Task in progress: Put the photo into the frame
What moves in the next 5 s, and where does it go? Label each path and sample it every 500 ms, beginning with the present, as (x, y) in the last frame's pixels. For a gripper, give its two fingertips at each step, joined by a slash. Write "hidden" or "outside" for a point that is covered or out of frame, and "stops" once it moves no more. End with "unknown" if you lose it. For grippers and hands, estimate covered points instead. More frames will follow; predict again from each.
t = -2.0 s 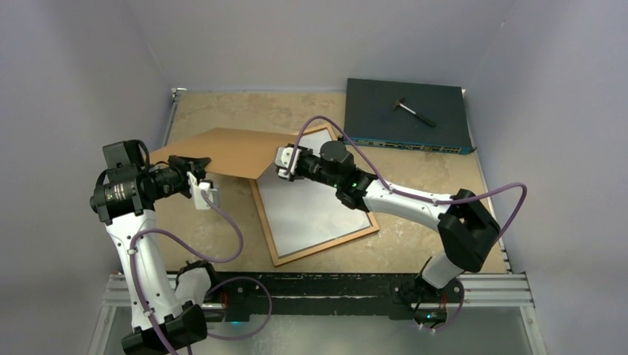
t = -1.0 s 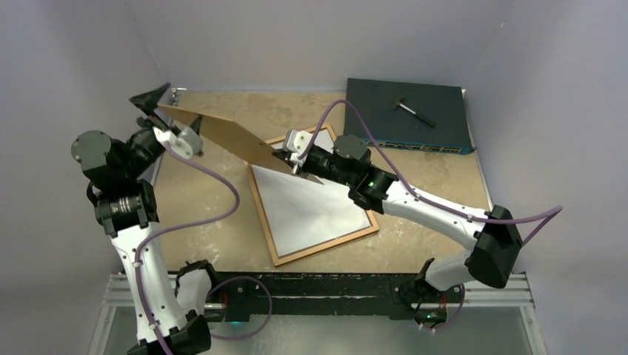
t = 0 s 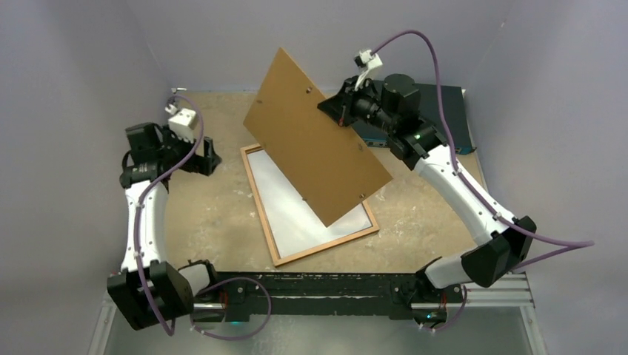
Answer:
brown backing board: (314, 138) (343, 143) (343, 156) (341, 169) (332, 175) (319, 160) (313, 149) (310, 144) (307, 141) (309, 132) (310, 148)
wooden picture frame: (305, 191) (305, 191) (303, 192) (298, 194) (286, 195) stops
white photo sheet: (305, 191) (305, 191) (303, 192) (298, 194) (286, 195) stops
robot's left gripper: (195, 149)/(221, 158) (240, 173)/(259, 184) (245, 180)/(259, 189) (245, 180)/(253, 185) (225, 172)/(242, 180) (223, 146)/(245, 158) (241, 163)/(261, 174) (241, 167)/(261, 178) (238, 169)/(258, 180) (244, 176)/(263, 187) (215, 150)/(239, 161)
robot's right gripper: (320, 103)/(320, 103) (354, 103)/(354, 103) (357, 121)/(357, 121) (357, 127)/(357, 127) (354, 138)/(354, 138) (345, 126)/(345, 126) (342, 115)/(342, 115) (342, 110)/(342, 110) (340, 111)/(340, 111) (347, 105)/(347, 105) (345, 127)/(345, 127)

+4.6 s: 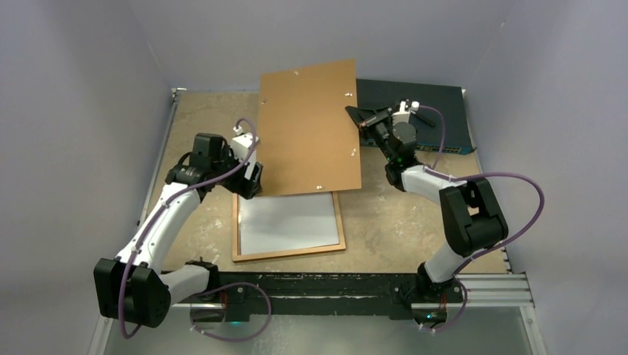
brown backing board: (309, 129) (310, 154) (303, 175) (295, 183) (291, 185) (288, 186) stops
robot's left gripper: (242, 176)/(261, 188) (211, 148)/(235, 159) (206, 180)/(221, 185) (218, 198)/(223, 200) (223, 201)/(225, 202) (228, 203)/(229, 203) (231, 203)/(231, 203) (231, 200)/(232, 200) stops
robot's right gripper: (347, 108)/(347, 108) (345, 132)/(345, 132) (335, 144)/(335, 144) (326, 152)/(326, 152) (323, 153)/(323, 153) (318, 157)/(318, 157) stops

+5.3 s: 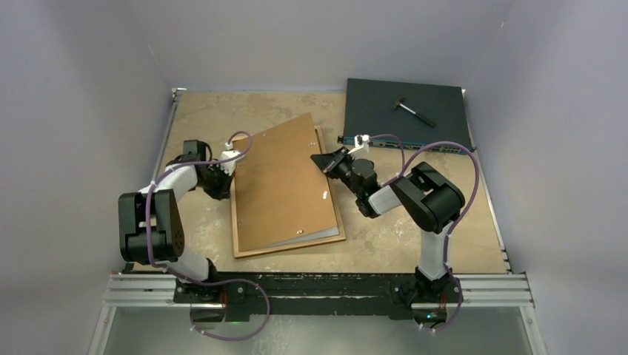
robot's left gripper: (230, 195)/(231, 196) (230, 195)/(231, 196) (231, 195)/(232, 196) (229, 191)/(229, 191) (227, 189)/(227, 189) (226, 189)/(227, 189) (226, 189)/(227, 190) (225, 187)/(226, 188) stops
robot's right gripper: (312, 156)/(312, 156) (311, 154)/(311, 154) (310, 151)/(310, 151) (308, 148)/(308, 148) (305, 143)/(305, 143) (303, 140)/(303, 140) (304, 144)/(304, 144) (308, 148)/(308, 148) (306, 149)/(306, 149) (304, 151)/(305, 152) (287, 157)/(308, 156)

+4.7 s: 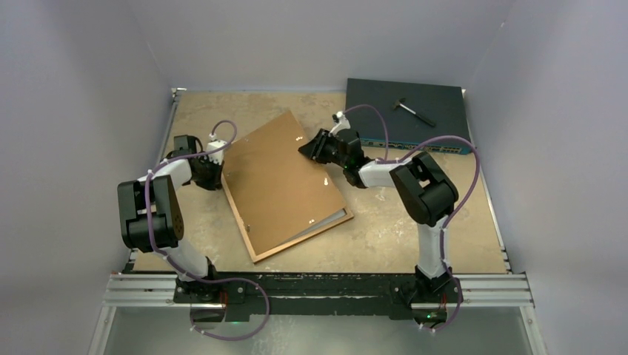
robot's left gripper: (221, 186)/(222, 186) (220, 186)/(221, 186) (220, 187)/(221, 187) (221, 188)/(221, 188) (221, 187)/(223, 188) (221, 190)/(222, 191) (229, 180)/(230, 180) (229, 180)/(233, 182) (233, 189)/(234, 190) stops
robot's right gripper: (299, 149)/(304, 151) (287, 160)/(310, 158) (291, 161)/(315, 154) (293, 150)/(318, 143) (293, 153)/(314, 148) (319, 187)/(342, 185) (328, 199)/(348, 199) (287, 197)/(298, 193) (255, 222)/(262, 216) (250, 230)/(256, 224) (245, 230)/(251, 225)

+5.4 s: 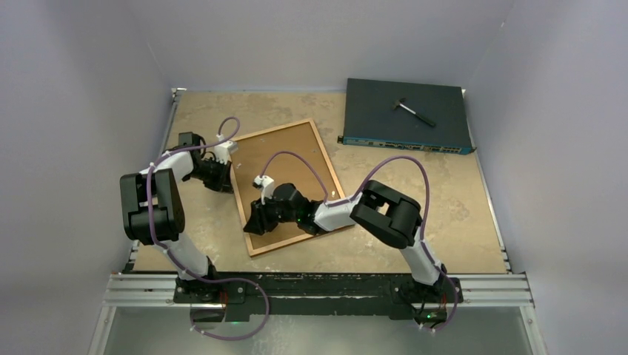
robot's left gripper: (232, 190)/(233, 191) (232, 191)/(233, 191) (232, 192)/(233, 192) (232, 192)/(233, 192) (233, 193)/(233, 193) (233, 193)/(234, 194) (234, 195)/(234, 195) (234, 195)/(235, 195) (227, 168)/(232, 170) (232, 164)/(234, 164) (239, 166)/(240, 166)
robot's right gripper: (244, 229)/(250, 225) (242, 230)/(247, 225) (247, 230)/(252, 225) (248, 232)/(253, 227) (245, 228)/(250, 223) (243, 227)/(248, 222) (242, 225)/(247, 221) (242, 223)/(247, 218) (253, 174)/(261, 167) (251, 165)/(261, 159) (247, 163)/(257, 157)

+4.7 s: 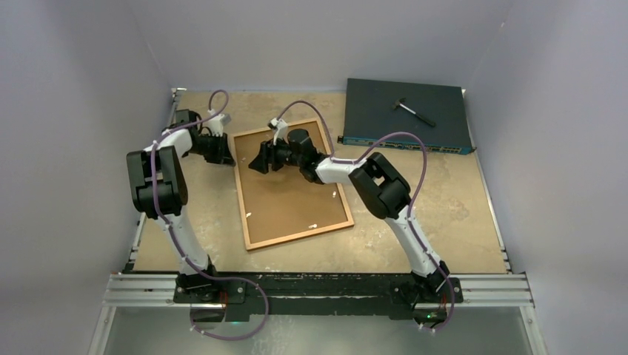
brown backing board: (289, 180) (298, 187) (299, 188) (298, 190) stops
wooden picture frame: (289, 180) (298, 187) (299, 188) (298, 190) stops
robot's left gripper: (234, 163)/(235, 163) (243, 172)/(244, 173) (229, 161)/(234, 162) (233, 140)/(242, 142) (243, 140)/(246, 140) (245, 151)/(246, 151) (240, 153)/(240, 153) stops
robot's right gripper: (250, 166)/(259, 160) (245, 160)/(255, 155) (246, 163)/(256, 158) (240, 186)/(248, 181) (247, 176)/(256, 171) (251, 181)/(259, 176) (247, 191)/(254, 187) (240, 186)/(247, 182) (237, 184)/(245, 180) (237, 185)/(243, 181) (235, 187)/(241, 183)

